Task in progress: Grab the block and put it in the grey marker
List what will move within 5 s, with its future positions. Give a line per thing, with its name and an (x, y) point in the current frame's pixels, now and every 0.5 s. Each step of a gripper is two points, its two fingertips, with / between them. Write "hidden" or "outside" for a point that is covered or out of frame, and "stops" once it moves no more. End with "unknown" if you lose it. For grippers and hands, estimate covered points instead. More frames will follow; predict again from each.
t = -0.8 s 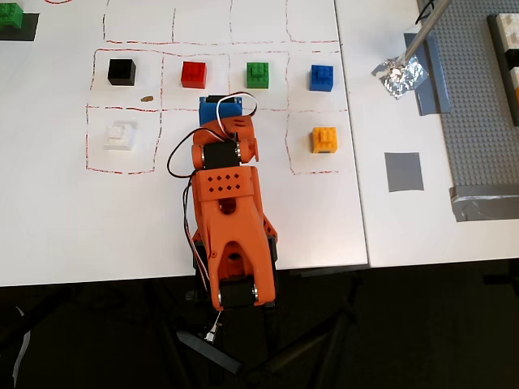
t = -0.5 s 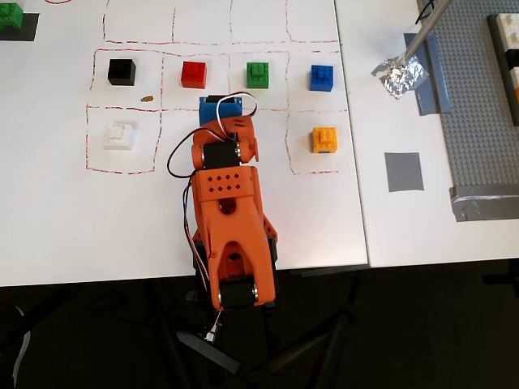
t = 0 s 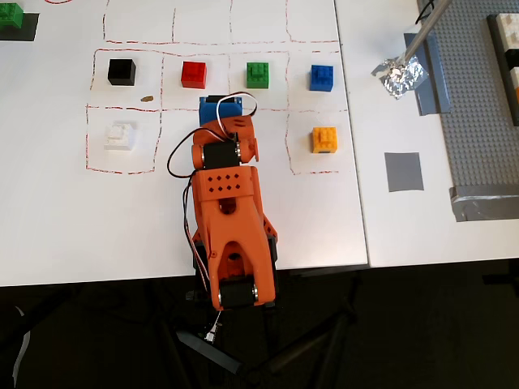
white block: (120, 136) (120, 136) (120, 136) (120, 136) hidden hidden hidden hidden hidden hidden (180, 128)
gripper: (217, 108)/(217, 108) (217, 108)/(217, 108) (207, 105)/(207, 105) (157, 109)/(157, 109) (138, 141)/(143, 121) (135, 150)/(143, 109) (134, 150)/(141, 108) (139, 155)/(144, 121) (142, 157)/(144, 137) (152, 164)/(155, 144) (164, 143)/(175, 122)

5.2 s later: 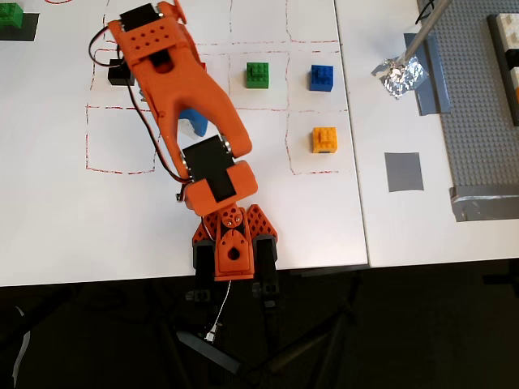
white block: (180, 128) hidden hidden hidden hidden hidden hidden hidden (411, 168) stops
gripper: (195, 143)/(211, 126) (265, 149)/(284, 138) (344, 141)/(366, 135) (387, 169)/(408, 166) (392, 177)/(412, 177) (393, 177)/(418, 177) (393, 178)/(427, 180) (345, 143)/(347, 143) (277, 121)/(277, 121) (237, 106)/(237, 106) (224, 109)/(224, 109)

